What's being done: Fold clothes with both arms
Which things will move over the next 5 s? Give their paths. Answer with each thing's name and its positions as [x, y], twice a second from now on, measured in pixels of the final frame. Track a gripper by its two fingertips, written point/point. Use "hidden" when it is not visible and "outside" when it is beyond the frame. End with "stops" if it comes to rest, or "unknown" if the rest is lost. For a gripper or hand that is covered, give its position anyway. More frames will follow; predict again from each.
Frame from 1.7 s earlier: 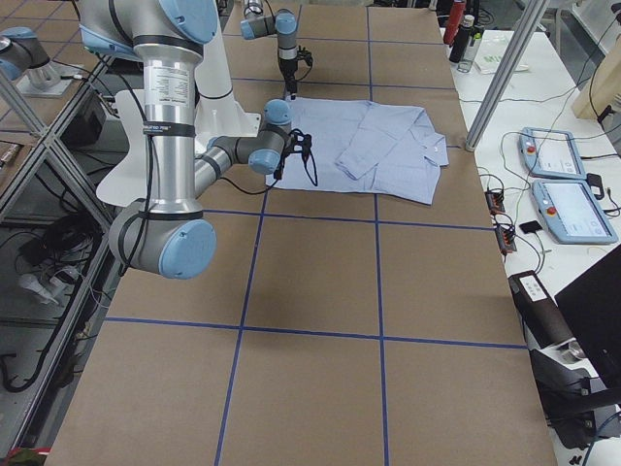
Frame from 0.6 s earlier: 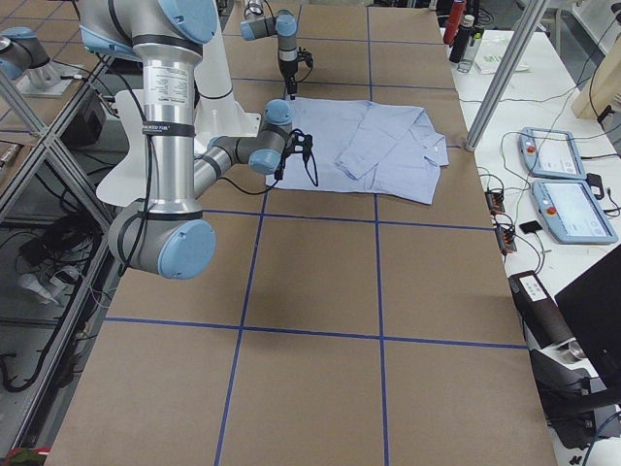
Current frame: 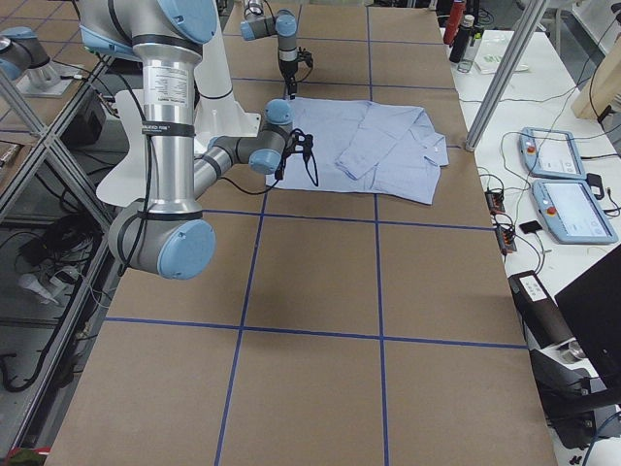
robot's right gripper: [285, 156]/[281, 178] [285, 156]/[282, 178] [285, 156]/[282, 178] [286, 157]/[282, 178] [287, 162]/[281, 183] [279, 173]/[272, 192] [271, 174]/[264, 191] [270, 175]/[264, 191] [269, 178]/[265, 189] stops

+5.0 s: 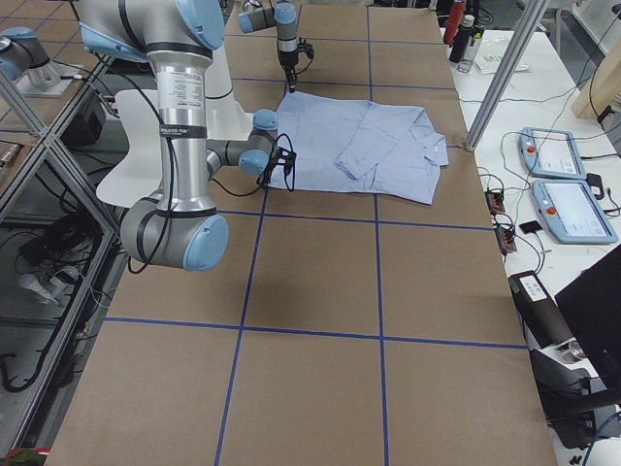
light blue shirt: [356, 146] [357, 144] [356, 143] [354, 141] [348, 141] [342, 142] [350, 143] [360, 144] [369, 144] [375, 144] [376, 144]
robot's left gripper: [293, 92]/[293, 92] [294, 91]/[294, 91] [293, 86]/[293, 86] [286, 78]/[286, 78] [270, 78]/[270, 78] [270, 77]/[270, 78] [306, 78]/[307, 78] [345, 77]/[345, 77] [372, 72]/[372, 72] [383, 77]/[383, 78] [392, 82]/[393, 82]
robot's right gripper: [268, 183]/[266, 187] [269, 183]/[268, 183] [271, 171]/[271, 171] [268, 155]/[268, 155] [261, 150]/[261, 151] [270, 156]/[269, 156] [307, 157]/[306, 157] [351, 158]/[351, 158] [385, 161]/[385, 162] [400, 161]/[400, 161] [406, 168]/[406, 168]

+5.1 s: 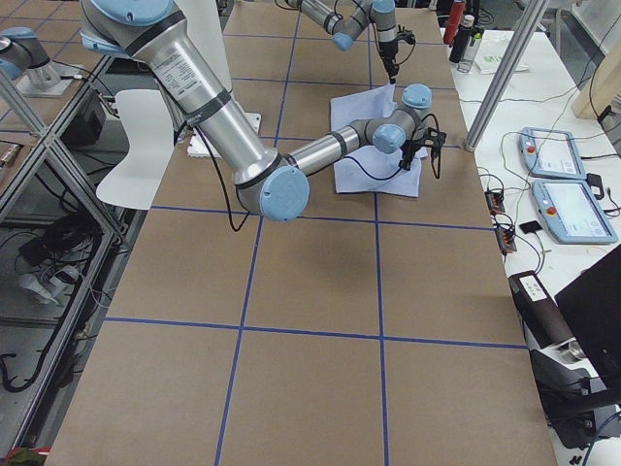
light blue shirt: [376, 145] [377, 145] [377, 145] [377, 146] [377, 147] [377, 148] [377, 148] [377, 148] [377, 148] [365, 156] [351, 164]
robot's right gripper: [408, 172]/[408, 172] [409, 180]/[409, 181] [409, 181]/[409, 181] [409, 180]/[408, 180] [413, 174]/[408, 188] [393, 168]/[386, 189] [358, 173]/[350, 193] [347, 179]/[340, 198] [343, 183]/[339, 196] [340, 189]/[340, 189] [326, 184]/[326, 184]

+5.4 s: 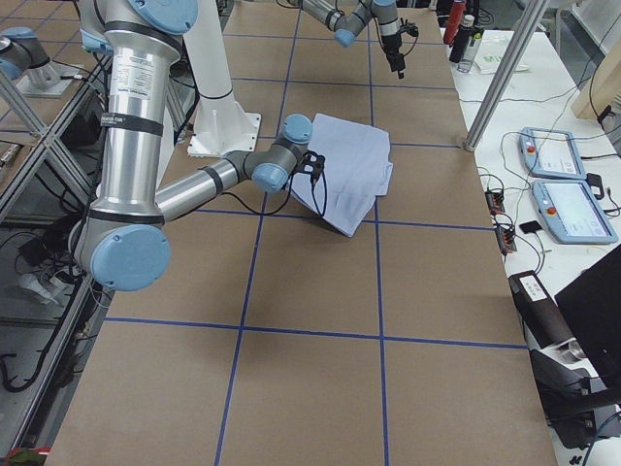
light blue shirt: [341, 171] [315, 175] [290, 180] [290, 180] [290, 180] [290, 180] [290, 180] [290, 180] [293, 177] [298, 175] [302, 172]
robot's left gripper: [395, 71]/[402, 78] [392, 70]/[399, 76] [390, 70]/[397, 76] [373, 78]/[378, 84] [337, 103]/[340, 108] [317, 115]/[319, 122] [313, 118]/[314, 125] [312, 119]/[313, 126] [312, 124]/[312, 127] [311, 122]/[311, 122] [328, 114]/[328, 114]
robot's right gripper: [287, 182]/[287, 183] [238, 170]/[238, 171] [217, 170]/[216, 170] [271, 153]/[262, 169] [325, 130]/[318, 155] [334, 128]/[329, 154] stops

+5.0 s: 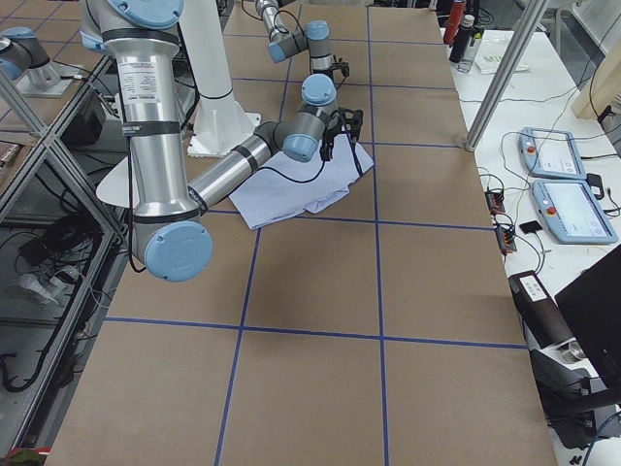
light blue shirt: [302, 172] [319, 164] [337, 157] [352, 151] [358, 150] stops
robot's left gripper: [328, 114]/[328, 114] [364, 109]/[364, 109] [391, 110]/[391, 110] [405, 113]/[405, 114] [417, 110]/[417, 110] [424, 109]/[424, 110] [424, 103]/[425, 109] [407, 96]/[409, 103] [372, 87]/[376, 93] [328, 92]/[335, 95] [301, 111]/[309, 115]
robot's right gripper: [335, 132]/[330, 157] [338, 133]/[333, 158] [338, 134]/[333, 159] [339, 135]/[334, 160] [339, 135]/[334, 160] [339, 137]/[334, 161] [341, 137]/[336, 161] [345, 134]/[340, 158] [345, 138]/[339, 162] [342, 144]/[336, 168] [340, 145]/[334, 169]

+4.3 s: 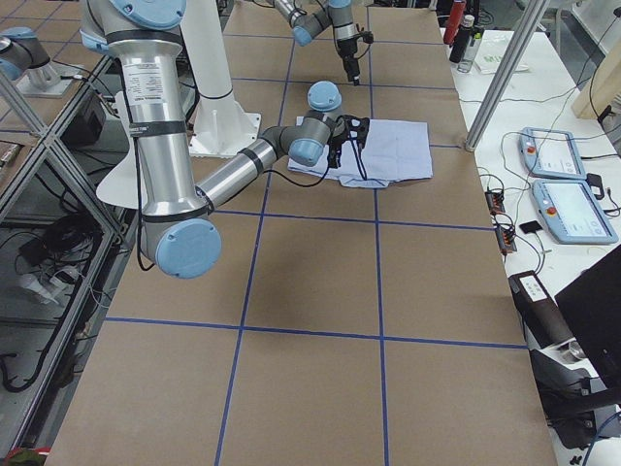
robot's left gripper: [346, 82]/[352, 86] [308, 106]/[316, 109] [299, 114]/[307, 119] [300, 116]/[307, 120] [299, 117]/[305, 121] stops
robot's right gripper: [344, 142]/[338, 166] [341, 145]/[335, 169] [340, 145]/[334, 169] [340, 145]/[334, 169] [340, 145]/[334, 169] [340, 146]/[334, 170] [339, 145]/[333, 169] [339, 146]/[333, 169] [333, 148]/[326, 172] [317, 148]/[306, 168] [307, 140]/[292, 154]

